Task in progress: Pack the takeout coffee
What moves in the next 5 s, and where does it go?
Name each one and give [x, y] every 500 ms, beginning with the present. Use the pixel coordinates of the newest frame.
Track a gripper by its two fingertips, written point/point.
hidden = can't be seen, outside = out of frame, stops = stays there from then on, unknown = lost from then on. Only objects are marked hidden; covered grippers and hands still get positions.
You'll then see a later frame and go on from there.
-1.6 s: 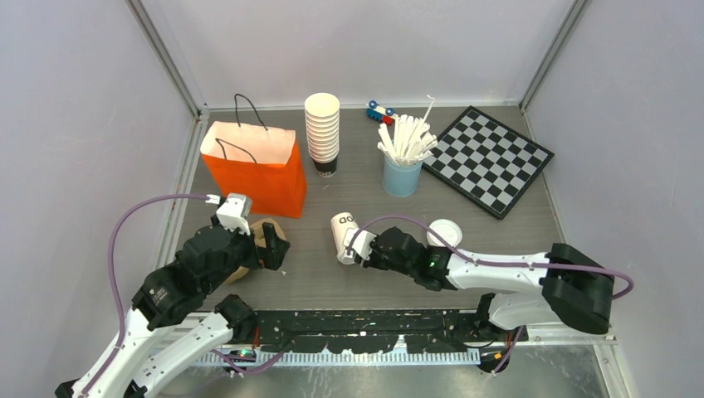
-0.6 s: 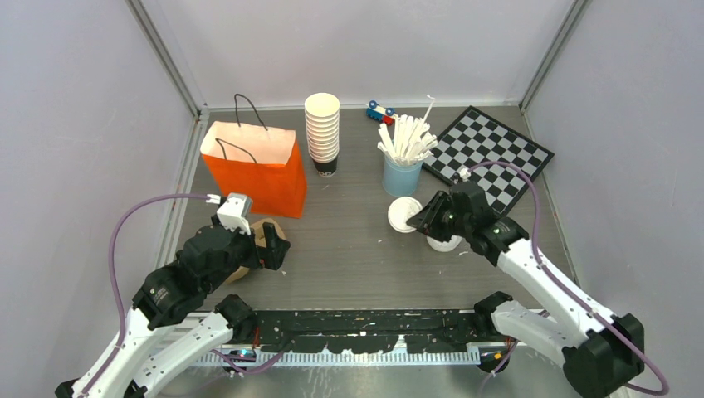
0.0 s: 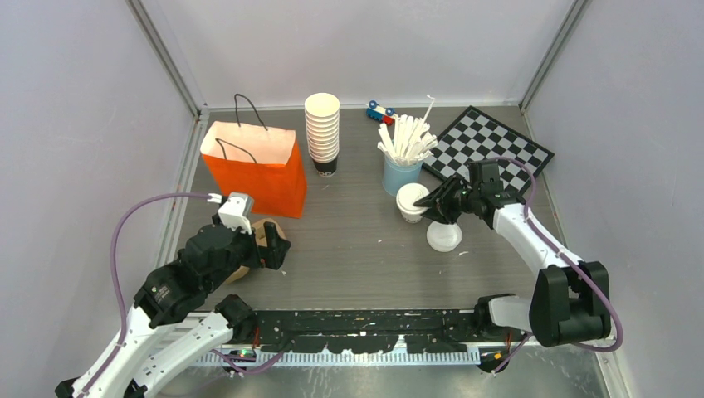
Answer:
white paper cup: [322, 114] [322, 114] [322, 114] [322, 114] [322, 114] [322, 114] [325, 108] [329, 98] [326, 91] [315, 128] [336, 256]
robot's left gripper: [255, 235]/[289, 241] [254, 234]/[288, 240] [279, 151]/[315, 156] [287, 92]/[307, 90] [297, 96]/[307, 95] [302, 99]/[309, 98] [309, 101]/[310, 101] [314, 86]/[315, 86] [308, 71]/[309, 70] [297, 115]/[297, 115] [325, 241]/[325, 242]
robot's right gripper: [416, 205]/[422, 213] [419, 194]/[430, 211] [419, 204]/[434, 214] [404, 244]/[422, 248] [408, 238]/[427, 241] [409, 239]/[428, 242] [409, 239]/[429, 242] [409, 239]/[429, 241] [413, 236]/[433, 239] [430, 232]/[454, 237] [457, 225]/[470, 230]

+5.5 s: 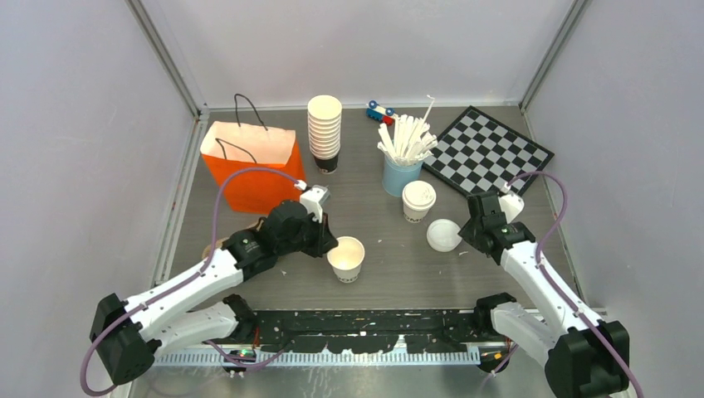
white plastic lid: [443, 234] [443, 234] [442, 233] [441, 232] [435, 235] [429, 240] [412, 250] [400, 257] [398, 255] [392, 246] [369, 215]
robot's left gripper: [335, 241]/[336, 241] [341, 243]/[343, 244] [334, 241]/[347, 247] [328, 233]/[342, 240] [317, 220]/[342, 240] [341, 223]/[347, 247] [386, 249]/[378, 276] [391, 261]/[385, 276] [388, 265]/[386, 272] [388, 262]/[388, 262] [372, 223]/[373, 224]
robot's right gripper: [466, 233]/[474, 239] [461, 236]/[465, 239] [461, 236]/[461, 236] [459, 238]/[459, 238] [463, 228]/[463, 228] [444, 245]/[444, 245] [414, 256]/[414, 256] [410, 254]/[410, 254] [409, 254]/[409, 254] [401, 235]/[421, 241] [402, 205]/[423, 193]

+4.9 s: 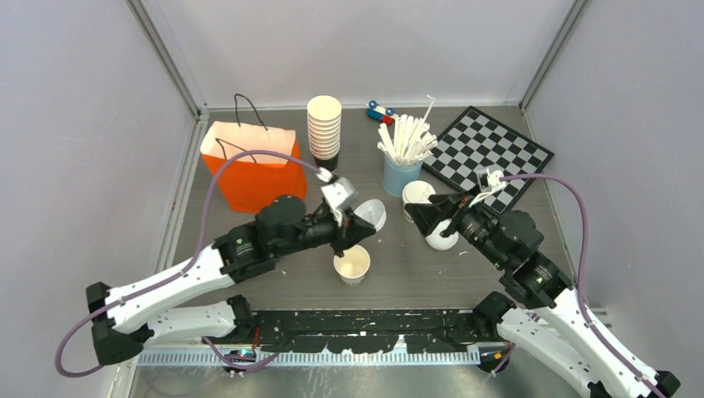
white plastic lid: [370, 215] [366, 215] [367, 220] [369, 221] [370, 222] [373, 221] [378, 220] [372, 227] [358, 248] [353, 258] [352, 261]
robot's left gripper: [375, 228]/[375, 229] [363, 216]/[363, 216] [364, 217]/[365, 217] [364, 219]/[364, 219] [368, 218]/[368, 218] [367, 216]/[368, 216] [331, 206]/[356, 213] [285, 222]/[317, 231] [265, 239]/[292, 249] [261, 242]/[288, 253] [256, 242]/[281, 253]
robot's right gripper: [405, 204]/[427, 196] [378, 231]/[393, 198] [361, 247]/[376, 209] [366, 242]/[383, 204] [363, 241]/[379, 205] [366, 240]/[382, 206] [375, 234]/[394, 211] [370, 234]/[395, 224] [346, 251]/[374, 241] [340, 264]/[366, 252] [340, 267]/[366, 252]

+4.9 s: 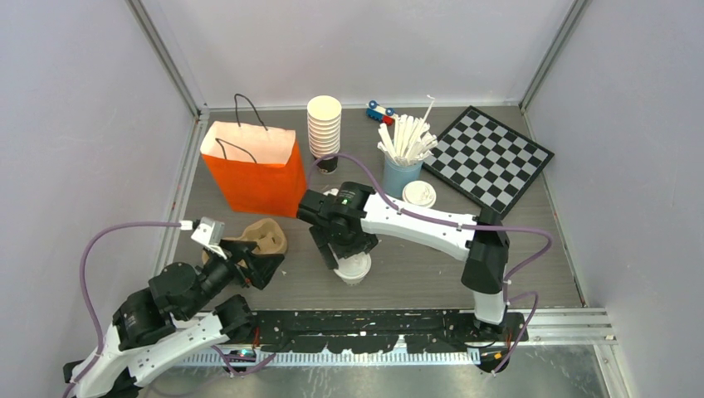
robot's left gripper: [257, 242]/[283, 253] [256, 242]/[282, 253] [256, 242]/[281, 252] [256, 242]/[282, 252] [256, 242]/[282, 253] [256, 243]/[282, 253] [256, 243]/[282, 253] [256, 242]/[282, 253] [256, 243]/[282, 253] [283, 244]/[308, 254] [317, 245]/[339, 251]
robot's right gripper: [338, 266]/[365, 252] [339, 265]/[365, 250] [340, 268]/[365, 252] [338, 268]/[365, 251] [338, 267]/[364, 250] [337, 266]/[363, 249] [339, 266]/[365, 250] [338, 267]/[365, 249] [335, 265]/[363, 246] [353, 253]/[378, 242] [347, 248]/[367, 239]

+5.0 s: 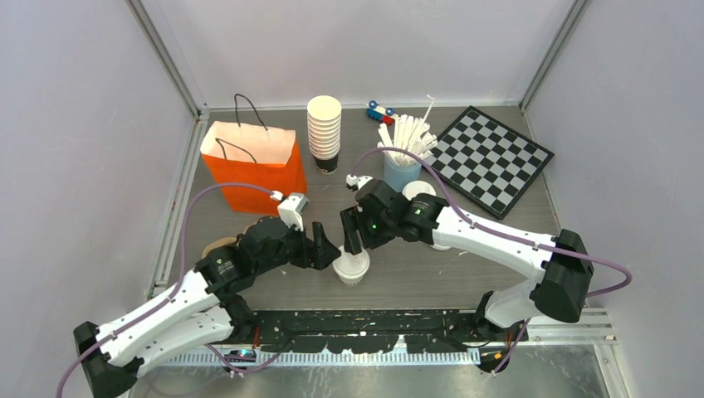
robot's left gripper: [317, 245]/[339, 250] [320, 254]/[337, 256] [324, 257]/[334, 258] [332, 260]/[337, 259] [334, 258]/[339, 258] [337, 258]/[342, 259] [340, 258]/[344, 259] [337, 260]/[341, 260] [332, 258]/[340, 258] [323, 261]/[332, 260] [321, 263]/[330, 263]
robot's right gripper: [347, 248]/[367, 240] [350, 254]/[366, 247] [350, 256]/[365, 250] [351, 257]/[366, 253] [351, 257]/[367, 253] [360, 254]/[375, 250] [358, 256]/[368, 253] [358, 258]/[369, 256] [358, 241]/[380, 235] [353, 263]/[376, 255] [348, 258]/[366, 252]

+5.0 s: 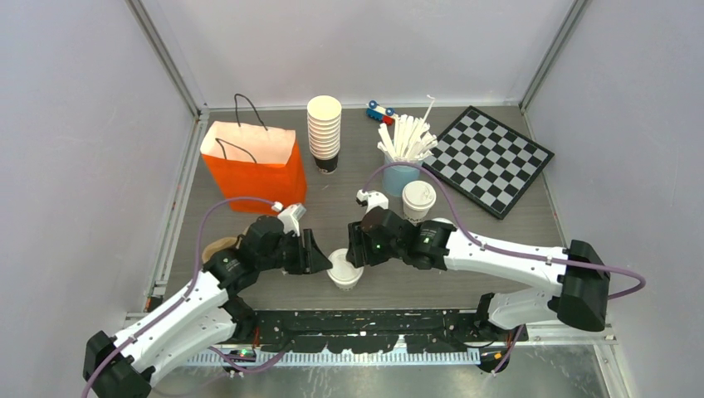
white paper cup: [344, 269] [345, 269] [346, 269] [347, 269] [346, 269] [345, 267] [345, 267] [347, 266] [380, 257] [414, 248] [451, 224]
white plastic lid: [344, 265] [345, 265] [346, 265] [347, 265] [346, 264] [345, 263] [345, 263] [347, 262] [380, 253] [416, 243] [455, 218]
robot's left gripper: [321, 263]/[330, 263] [327, 262]/[332, 262] [301, 227]/[319, 231] [252, 225]/[285, 234] [248, 227]/[282, 236] stops
robot's right gripper: [348, 257]/[365, 252] [348, 256]/[363, 252] [336, 250]/[365, 239] [330, 265]/[359, 248] [331, 268]/[359, 250] [330, 270]/[358, 251] [331, 269]/[358, 250] [332, 269]/[358, 251] [358, 260]/[384, 247] [407, 238]/[436, 235] [438, 211]/[469, 214]

